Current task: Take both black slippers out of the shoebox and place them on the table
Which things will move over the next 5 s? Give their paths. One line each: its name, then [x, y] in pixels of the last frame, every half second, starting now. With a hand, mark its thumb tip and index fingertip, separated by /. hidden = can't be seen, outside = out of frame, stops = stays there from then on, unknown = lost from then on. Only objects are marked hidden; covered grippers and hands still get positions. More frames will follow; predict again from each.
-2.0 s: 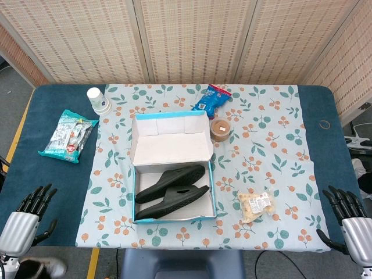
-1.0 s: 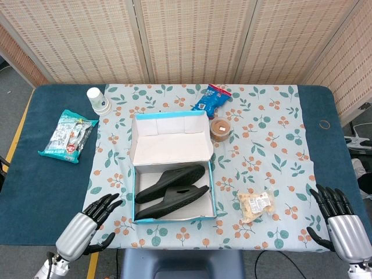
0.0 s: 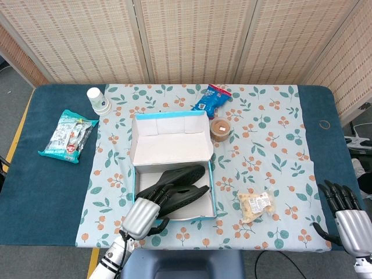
black slipper: [173, 202] [173, 202] [174, 203] [173, 201] [173, 201] [174, 202] [176, 198] [164, 184] [119, 157] [73, 132] [90, 147]
left robot hand: [168, 219]/[176, 190] [170, 216]/[177, 189] [172, 214]/[179, 189] [169, 214]/[176, 188] [168, 214]/[175, 189] [168, 214]/[176, 189] [167, 214]/[177, 185] [151, 204]/[162, 172] [107, 177]/[116, 143] [62, 152]/[70, 117] [78, 155]/[84, 133]
right robot hand: [314, 223]/[319, 185] [317, 223]/[323, 184] [318, 222]/[324, 183] [319, 222]/[326, 183] [320, 221]/[328, 182] [321, 220]/[329, 181] [320, 221]/[328, 182] [319, 222]/[327, 183] [316, 228]/[323, 189] [313, 233]/[317, 194] [312, 235]/[314, 196]

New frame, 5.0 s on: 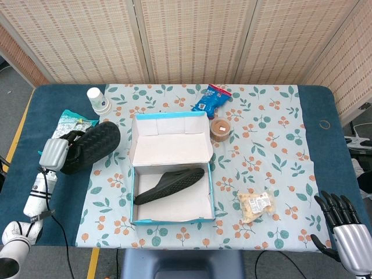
black slipper: [90, 147] [97, 171] [98, 176] stops
black slipper: [170, 185] [170, 185] [170, 185] [170, 185] [170, 185] [170, 185] [170, 185] [175, 184] [152, 168] [94, 172] [78, 193]
left robot hand: [78, 155]/[84, 133] [79, 156]/[84, 145] [106, 177]/[106, 149] [140, 197]/[147, 165] [158, 203]/[166, 172] [161, 199]/[165, 169] [159, 200]/[165, 177] [160, 199]/[163, 180] [131, 189]/[134, 167] [76, 194]/[78, 172] [58, 213]/[64, 191]
right robot hand: [312, 235]/[314, 196] [309, 237]/[311, 198] [306, 240]/[306, 201] [306, 242]/[306, 203] [308, 242]/[309, 202] [311, 239]/[313, 200] [311, 238]/[313, 199] [310, 239]/[312, 200] [307, 242]/[307, 203] [307, 244]/[307, 205] [305, 244]/[304, 206]

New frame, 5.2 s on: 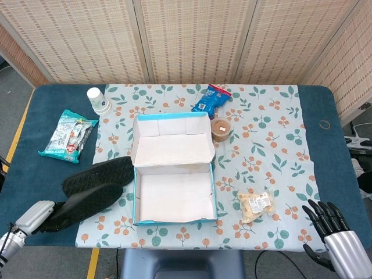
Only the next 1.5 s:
black slipper: [98, 177] [99, 170] [100, 160] [96, 170]
black slipper: [82, 206] [87, 205] [92, 203] [91, 203]
left robot hand: [61, 224]/[69, 203] [65, 216]/[73, 190] [69, 205]/[74, 173] [55, 221]/[54, 188]

